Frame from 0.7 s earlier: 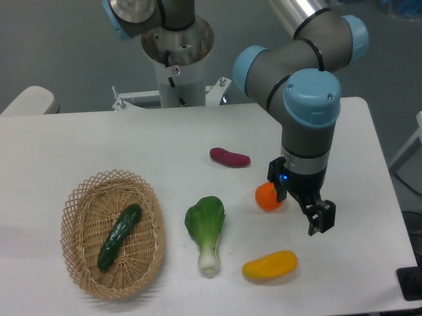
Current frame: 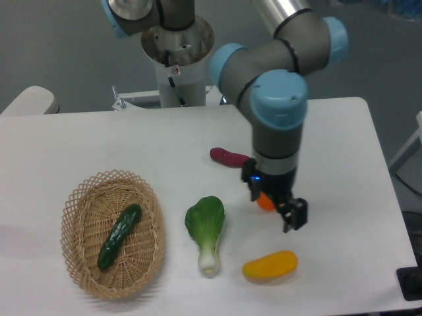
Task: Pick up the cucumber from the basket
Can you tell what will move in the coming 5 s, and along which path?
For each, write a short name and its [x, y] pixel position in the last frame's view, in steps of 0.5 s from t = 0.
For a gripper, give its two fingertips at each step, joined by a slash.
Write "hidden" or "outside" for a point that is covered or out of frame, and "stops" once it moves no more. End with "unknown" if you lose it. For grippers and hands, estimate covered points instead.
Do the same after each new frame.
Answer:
green cucumber: [119, 236] [119, 236] [119, 236] [119, 236] [119, 236] [119, 236] [117, 236] [118, 237] [148, 243] [210, 242] [245, 235]
gripper: [289, 229]/[259, 200] [223, 221]/[188, 201] [179, 220]/[142, 208] [153, 230]/[120, 216] [135, 235]/[104, 220] [133, 237]/[102, 221] [122, 233]/[113, 229] [119, 235]/[114, 232] [150, 239]/[145, 236] [214, 240]/[209, 236] [266, 231]/[262, 227]

